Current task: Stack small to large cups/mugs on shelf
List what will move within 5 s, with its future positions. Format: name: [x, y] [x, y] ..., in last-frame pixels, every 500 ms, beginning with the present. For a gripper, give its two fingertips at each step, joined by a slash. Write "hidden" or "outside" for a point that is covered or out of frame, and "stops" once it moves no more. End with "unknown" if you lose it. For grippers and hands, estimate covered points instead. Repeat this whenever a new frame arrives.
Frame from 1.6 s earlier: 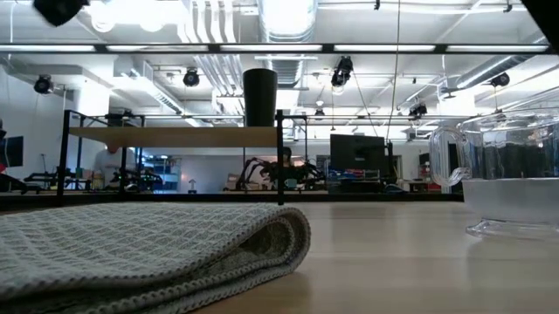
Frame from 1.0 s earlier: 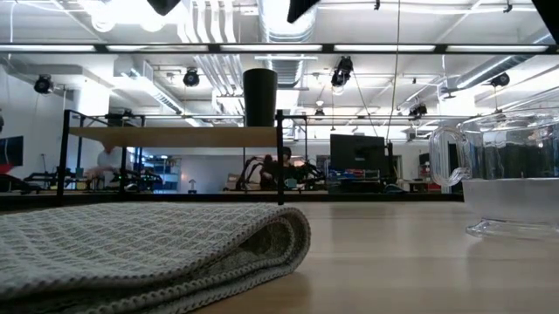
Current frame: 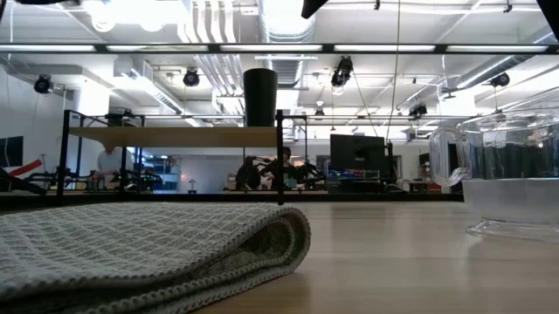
robot's left gripper: [81, 2]/[81, 2] outside outside outside outside outside outside outside outside outside outside
robot's right gripper: [303, 20]/[303, 20] [277, 9]/[277, 9] [218, 4]/[218, 4] [182, 39]/[182, 39] [183, 43]/[183, 43] [183, 43]/[183, 43] [183, 43]/[183, 43] [121, 83]/[122, 83] [42, 117]/[42, 117] [44, 131]/[44, 131] [35, 120]/[35, 120]

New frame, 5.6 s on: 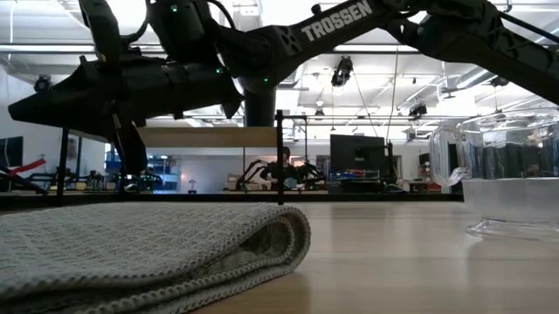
robot's right gripper: [8, 109]/[8, 110] outside outside outside outside outside outside outside [3, 45]/[3, 46] [0, 41]/[0, 41] outside

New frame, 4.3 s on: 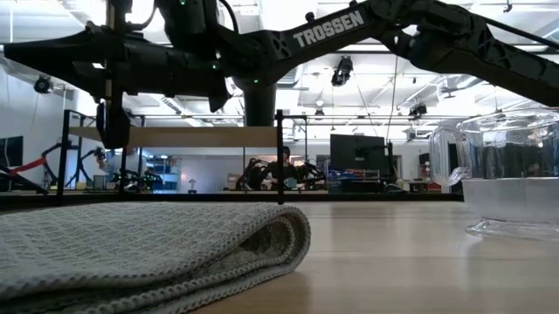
robot's left gripper: outside outside outside outside outside outside outside outside [54, 94]/[54, 95] [73, 40]/[73, 40] [60, 29]/[58, 28]
robot's right gripper: [0, 44]/[0, 44] outside [10, 16]/[10, 17] outside outside [39, 3]/[39, 4] outside outside outside outside outside

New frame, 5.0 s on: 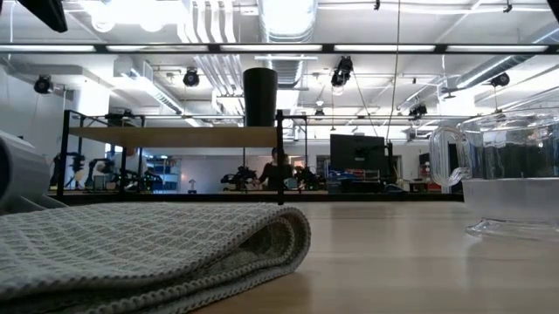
gray mug: [10, 174] [10, 174] [10, 174] [13, 173] [28, 171] [43, 177] stops
robot's left gripper: [60, 29]/[58, 28] [25, 41]/[22, 39] outside outside outside [46, 111]/[41, 108] [66, 44]/[63, 40] [63, 13]/[59, 9] outside outside outside

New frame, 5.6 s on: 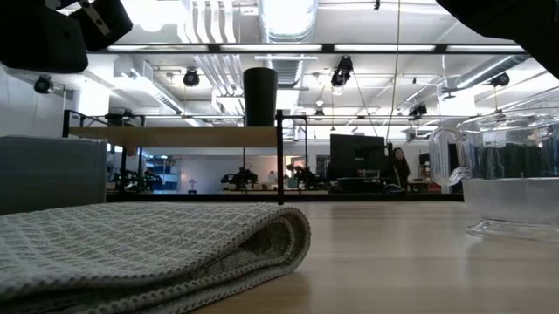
robot's left gripper: outside outside outside outside [49, 45]/[47, 42] [53, 57]/[52, 54] [26, 74]/[25, 72] outside outside outside [1, 154]/outside
robot's right gripper: outside outside outside outside [111, 65]/[140, 86] [142, 89]/[163, 104] [113, 136]/[134, 152] [106, 128]/[125, 145] [100, 121]/[119, 140] [92, 121]/[111, 141] [84, 130]/[101, 151]

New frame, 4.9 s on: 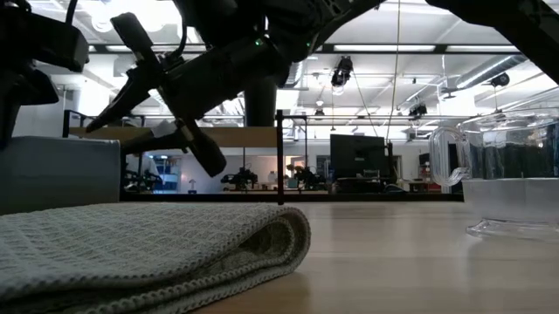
gray mug: [58, 175] [60, 175] [111, 172] [113, 148] [146, 119] [176, 95] [189, 54] [200, 53] [211, 52] stops
robot's left gripper: outside [3, 151]/[0, 150] outside outside [12, 94]/[10, 93] [24, 84]/[22, 83] [66, 47]/[65, 46] [123, 26]/[123, 24] outside outside outside
robot's right gripper: [86, 131]/[103, 152] [90, 137]/[105, 155] [100, 140]/[100, 141] [100, 117]/[101, 117] [131, 90]/[131, 90] [162, 69]/[163, 69] [181, 30]/[181, 30] [203, 23]/[203, 23] [210, 29]/[210, 29] [216, 33]/[216, 33] [215, 30]/[215, 30]

